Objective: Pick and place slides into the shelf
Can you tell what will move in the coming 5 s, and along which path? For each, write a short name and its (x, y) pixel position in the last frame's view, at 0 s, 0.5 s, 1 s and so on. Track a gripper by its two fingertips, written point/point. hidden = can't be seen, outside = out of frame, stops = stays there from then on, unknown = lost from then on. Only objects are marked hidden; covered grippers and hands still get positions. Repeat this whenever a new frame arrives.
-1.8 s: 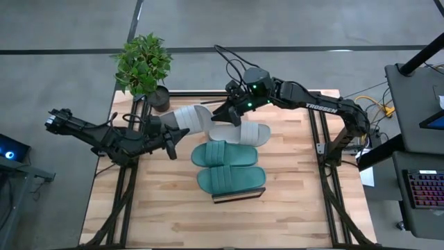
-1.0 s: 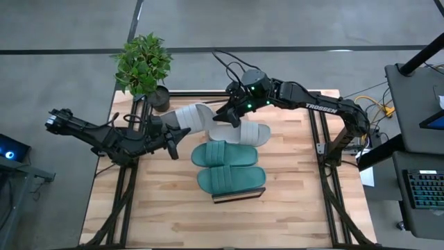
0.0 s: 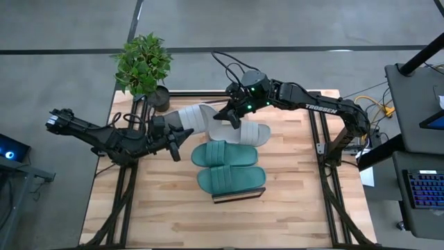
light gray slide sandal: (189, 121) (195, 117) (216, 101) (230, 105) (236, 109) stops
robot's left gripper: (192, 128)/(192, 129) (182, 117)/(187, 128) (163, 101)/(170, 112) (164, 102)/(172, 114) (162, 101)/(169, 112) stops
robot's right gripper: (214, 118)/(214, 117) (221, 111)/(221, 111) (244, 96)/(244, 96) (257, 101)/(257, 101) (265, 108)/(265, 108) (263, 114)/(263, 114) (263, 116)/(263, 116) (261, 114)/(263, 114) (260, 114)/(265, 112) (259, 106)/(264, 104) (261, 109)/(268, 106)

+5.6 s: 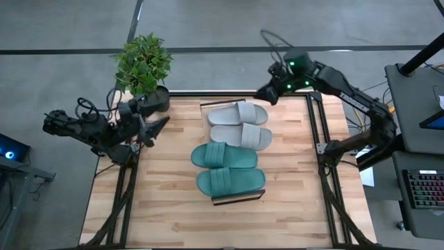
robot's left gripper: (163, 103)/(169, 116) (177, 119)/(178, 128) (170, 99)/(170, 99) (167, 118)/(167, 118) (170, 144)/(170, 144) (176, 147)/(176, 147) stops
robot's right gripper: (254, 98)/(258, 94) (254, 89)/(257, 81) (252, 99)/(254, 92) (251, 101)/(253, 94) (247, 101)/(250, 94) (247, 100)/(250, 94) (251, 105)/(251, 99) (279, 129)/(279, 129) (291, 144)/(291, 144) (293, 149)/(293, 149) (288, 147)/(288, 147)

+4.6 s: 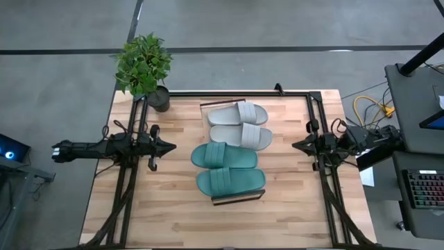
robot's right gripper: (292, 146)/(292, 146) (288, 148)/(288, 148) (283, 153)/(283, 153) (281, 153)/(281, 153) stops

